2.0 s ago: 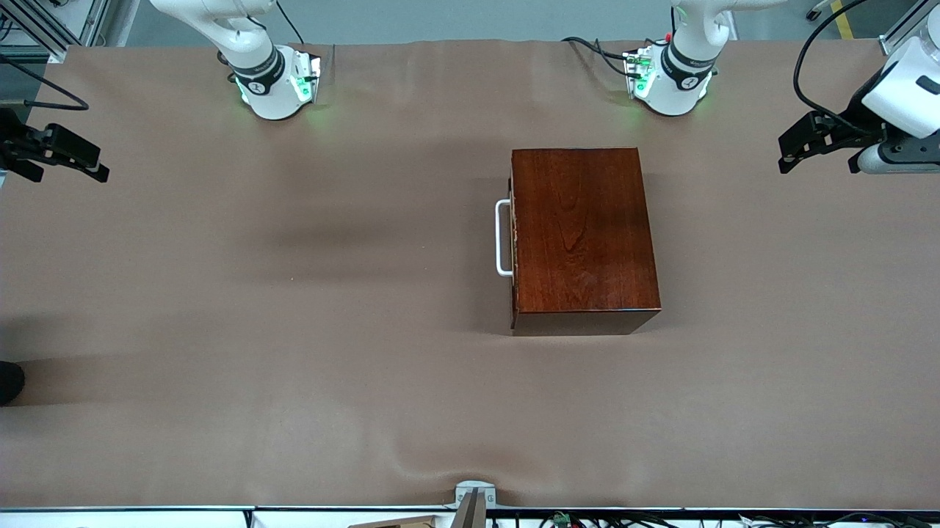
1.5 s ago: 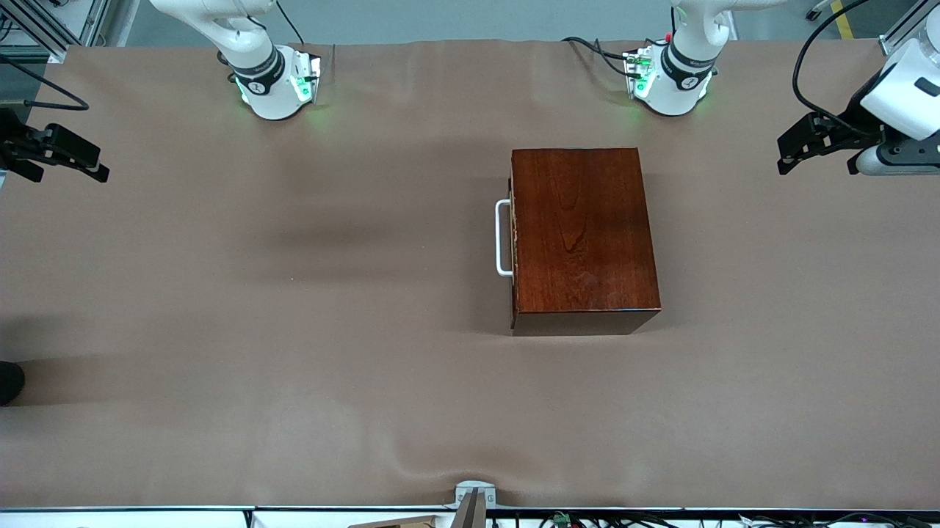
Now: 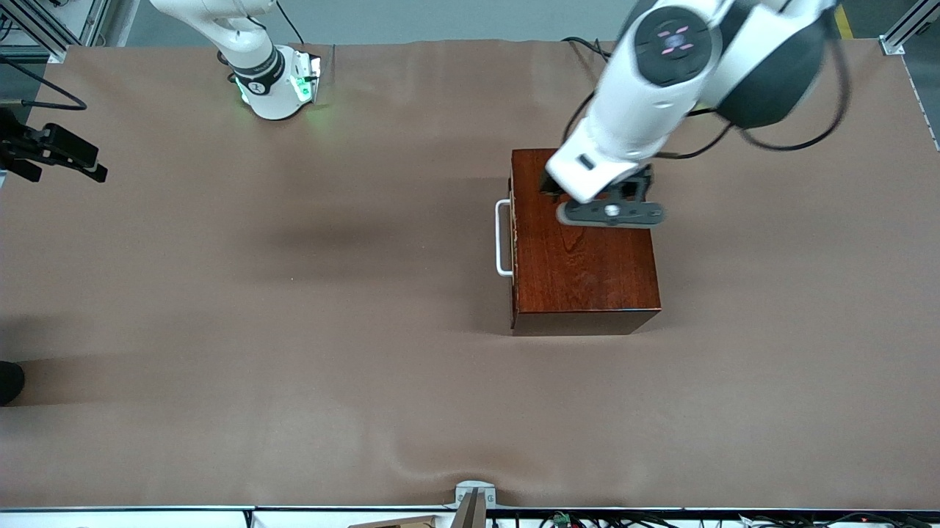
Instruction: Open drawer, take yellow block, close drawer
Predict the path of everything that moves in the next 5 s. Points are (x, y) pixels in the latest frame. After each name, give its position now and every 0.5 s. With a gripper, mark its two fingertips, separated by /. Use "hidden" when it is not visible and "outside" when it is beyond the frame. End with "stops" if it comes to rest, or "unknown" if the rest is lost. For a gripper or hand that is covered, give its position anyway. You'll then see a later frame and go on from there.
wooden drawer with white handle: (570, 241) (570, 241) (570, 241) (570, 241) (570, 241) (570, 241) (570, 241) (564, 241) (555, 241) (546, 241) (539, 241)
robot's left gripper: (554, 198)/(609, 201) (496, 220)/(547, 220) (464, 231)/(512, 230) (453, 238)/(497, 236) (457, 241)/(498, 239) (461, 240)/(501, 238) (462, 242)/(502, 238) (454, 242)/(494, 237) (447, 243)/(486, 237) (436, 243)/(476, 236) (429, 245)/(469, 238)

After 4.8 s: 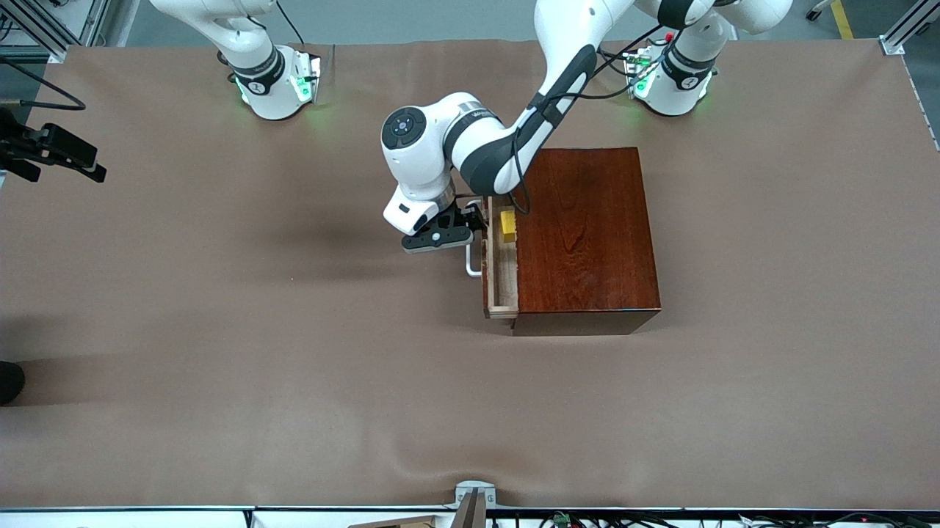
wooden drawer with white handle: (540, 241) (538, 241) (529, 241) (521, 241) (513, 241) stops
yellow block: (513, 226) (510, 226) (501, 226) (493, 226) (486, 226) stops
robot's left gripper: (430, 244)/(470, 237) (426, 246)/(466, 238) (414, 246)/(455, 239) (409, 246)/(450, 239) (400, 243)/(441, 237) (395, 247)/(437, 240) (485, 253)/(538, 236) (649, 262)/(707, 242) (746, 235)/(809, 223) (777, 190)/(840, 181) (790, 163)/(855, 158)
robot's right gripper: (40, 176)/(102, 176) (40, 176)/(101, 177) (28, 175)/(89, 177) (28, 175)/(89, 177) (28, 176)/(89, 179) (21, 182)/(84, 186) (32, 201)/(91, 207) (77, 199)/(129, 216) (141, 186)/(184, 215) (224, 199)/(260, 234) (336, 195)/(360, 236)

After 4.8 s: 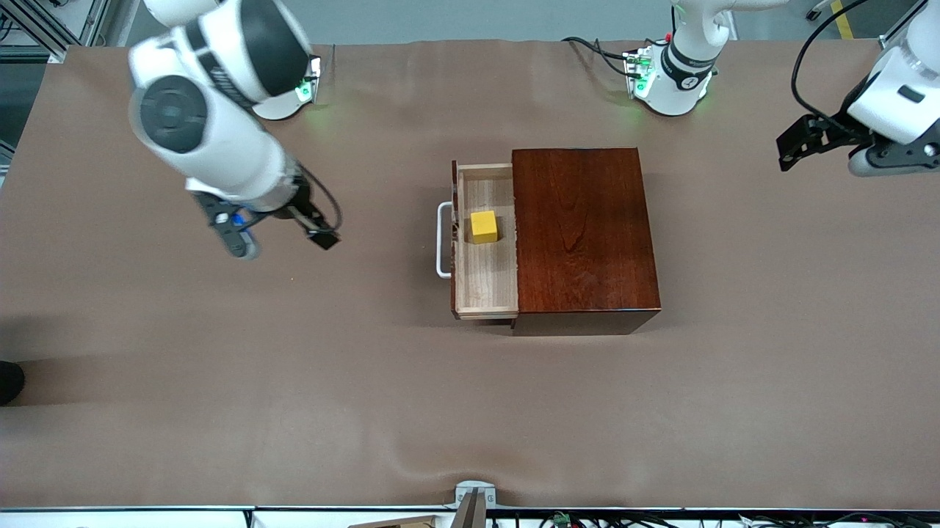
yellow block: (483, 226) (483, 226) (483, 226) (483, 226) (483, 226) (482, 226) (478, 228) (461, 233) (415, 245) (355, 261) (290, 283)
robot's right gripper: (304, 196)/(333, 236) (388, 196)/(404, 240) (432, 205)/(441, 249) (464, 206)/(470, 247) (476, 203)/(484, 242) (482, 210)/(489, 241) (484, 218)/(488, 241) (464, 218)/(467, 243) (418, 234)/(422, 263) (362, 245)/(369, 274) (278, 276)/(291, 302)

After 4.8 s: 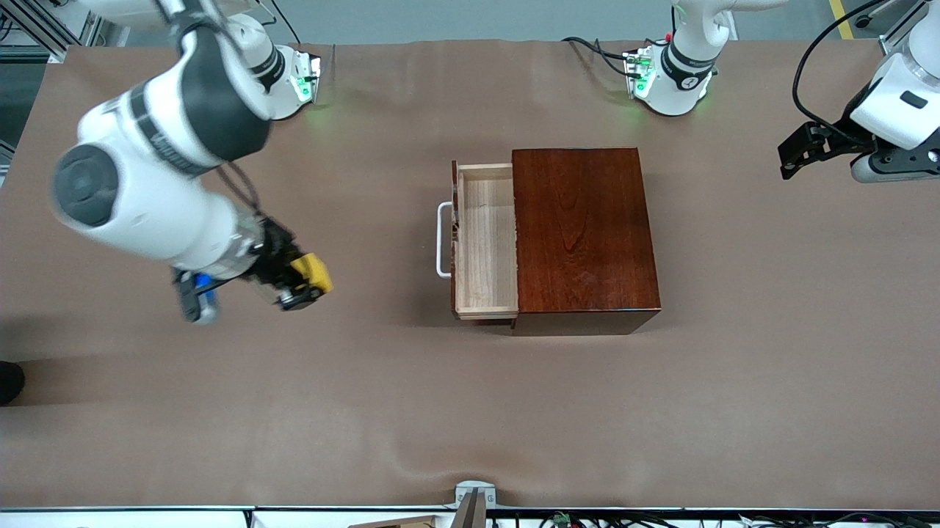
yellow block: (310, 276) (260, 294) (223, 307) (221, 309) (218, 311) (222, 314) (228, 315) stops
robot's left gripper: (787, 174)/(852, 170) (787, 175)/(852, 170) (787, 175)/(852, 170) (786, 175)/(851, 171) (784, 177)/(848, 173) (783, 178)/(847, 174) (782, 178)/(846, 175) (718, 173)/(784, 175) (533, 176)/(588, 171) (437, 175)/(485, 164) (392, 204)/(432, 186)
robot's right gripper: (309, 264)/(319, 292) (255, 284)/(271, 306) (214, 301)/(236, 317) (210, 304)/(233, 315) (207, 306)/(231, 312) (207, 310)/(230, 313) (217, 309)/(239, 313) (207, 313)/(245, 319) (173, 319)/(217, 325) (150, 310)/(200, 314) (105, 256)/(162, 260)

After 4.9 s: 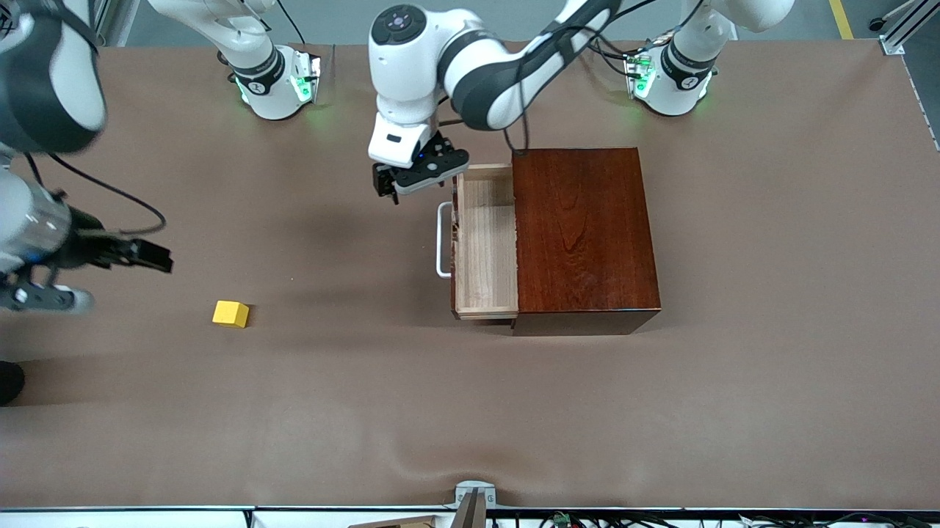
wooden drawer with white handle: (511, 241) (511, 241) (515, 241) (519, 241) (533, 241) (552, 241) (561, 241) (569, 241) stops
robot's left gripper: (395, 201)/(437, 184) (389, 226)/(424, 206) (404, 247)/(431, 222) (408, 251)/(434, 224) (423, 254)/(447, 224) (458, 267)/(478, 233) (467, 267)/(487, 232) (471, 267)/(490, 232) (491, 267)/(516, 228) (591, 253)/(633, 216) (725, 232)/(782, 207)
robot's right gripper: (111, 263)/(167, 266) (63, 204)/(126, 208) (43, 186)/(104, 190) (56, 176)/(117, 178) stops

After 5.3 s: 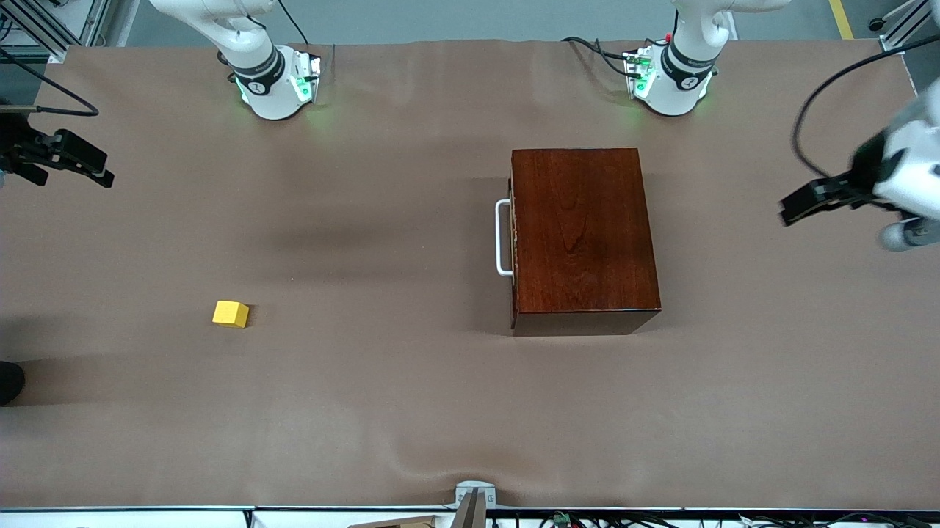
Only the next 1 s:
robot's left gripper: (789, 219)/(851, 203) (795, 160)/(859, 156) (793, 142)/(859, 137)

